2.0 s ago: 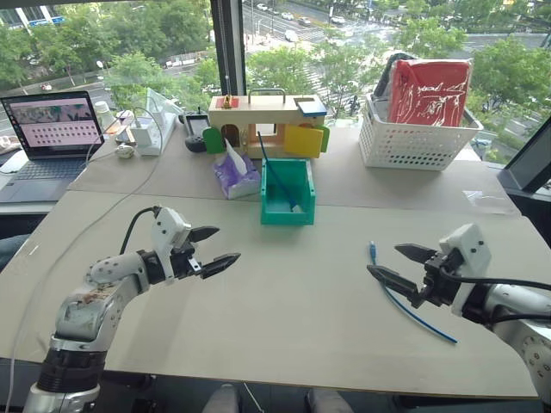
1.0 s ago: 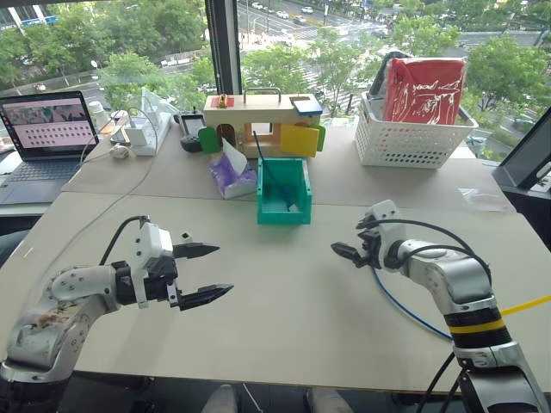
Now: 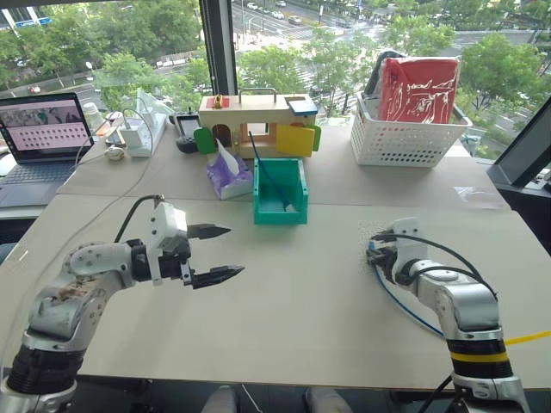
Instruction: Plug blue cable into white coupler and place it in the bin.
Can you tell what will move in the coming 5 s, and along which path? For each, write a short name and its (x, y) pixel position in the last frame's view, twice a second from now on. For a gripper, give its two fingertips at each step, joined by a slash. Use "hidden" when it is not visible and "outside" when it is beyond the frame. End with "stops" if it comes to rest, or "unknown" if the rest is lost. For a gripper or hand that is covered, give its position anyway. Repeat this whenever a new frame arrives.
blue network cable: (396, 299) (353, 262) (304, 276) (307, 277) (308, 277) (320, 270) (333, 260) (340, 261) (347, 265) (343, 256) (357, 244)
left gripper: (232, 230)/(245, 268) (235, 247)/(245, 286) (239, 263)/(244, 304) (253, 269)/(256, 307) (267, 288)/(269, 297) (284, 283)/(286, 289) (304, 274)/(307, 280) (313, 274)/(316, 281) (317, 277)/(320, 286) (310, 278)/(325, 308) (215, 277)/(232, 305)
right gripper: (367, 253)/(371, 241) (318, 270)/(319, 264) (283, 299)/(279, 277) (308, 262)/(315, 226) (329, 263)/(343, 230) (326, 267)/(335, 243) (321, 273)/(323, 261) (311, 274)/(307, 264) (317, 279)/(314, 271) (317, 279)/(314, 272) (326, 261)/(325, 255)

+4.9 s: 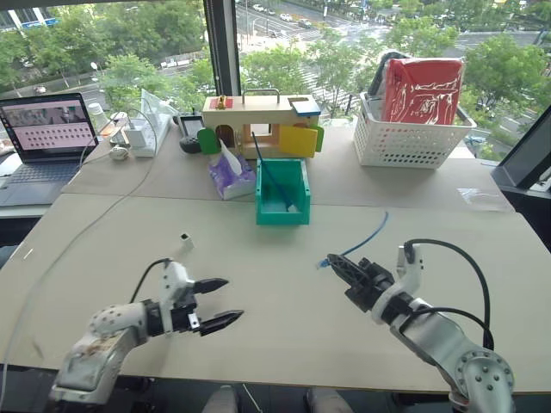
blue network cable: (360, 244) (344, 246) (361, 250) (364, 246) (368, 242) (376, 241) (368, 240) (357, 241) (353, 242) (351, 241) (349, 240)
white coupler: (186, 242) (190, 240) (190, 240) (213, 244) (235, 247) (284, 267) (313, 280) stops
left gripper: (229, 281)/(244, 311) (159, 260)/(184, 278) (173, 232)/(195, 250) (207, 239)/(221, 253) (240, 246)/(247, 255) (292, 268)/(297, 277) (320, 281)/(325, 290) stops
right gripper: (329, 261)/(327, 254) (317, 264)/(316, 257) (332, 267)/(331, 260) (335, 263)/(333, 256) (337, 259)/(336, 252) (344, 264)/(343, 257) (338, 267)/(337, 259) (328, 269)/(326, 261) (325, 271)/(323, 264) stops

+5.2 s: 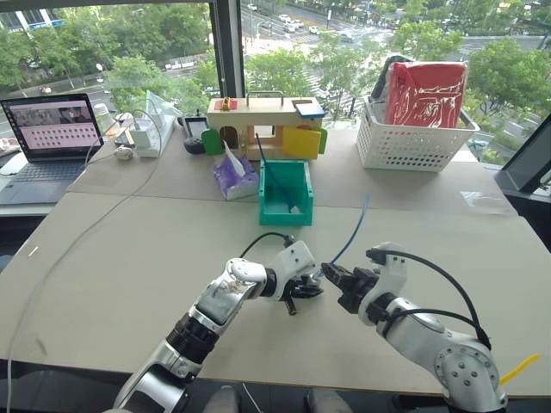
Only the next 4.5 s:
blue network cable: (348, 240) (342, 237) (336, 232) (329, 228) (333, 236) (331, 240) (344, 232) (343, 159) (292, 141) (282, 165)
white coupler: (313, 281) (314, 281) (314, 282) (315, 283) (313, 288) (311, 291) (315, 280) (313, 210) (282, 190) (284, 206)
left gripper: (319, 282)/(324, 291) (319, 283)/(324, 292) (319, 284)/(324, 292) (319, 286)/(325, 293) (318, 289)/(324, 297) (315, 290)/(321, 304) (296, 290)/(308, 323) (248, 265)/(263, 288) (214, 226)/(238, 242) (202, 213)/(229, 230)
right gripper: (323, 270)/(321, 263) (322, 271)/(320, 264) (321, 273)/(318, 265) (320, 274)/(316, 267) (319, 278)/(315, 270) (317, 280)/(314, 272) (327, 269)/(323, 261) (324, 198)/(321, 191) (299, 155)/(296, 146) (338, 139)/(363, 130)

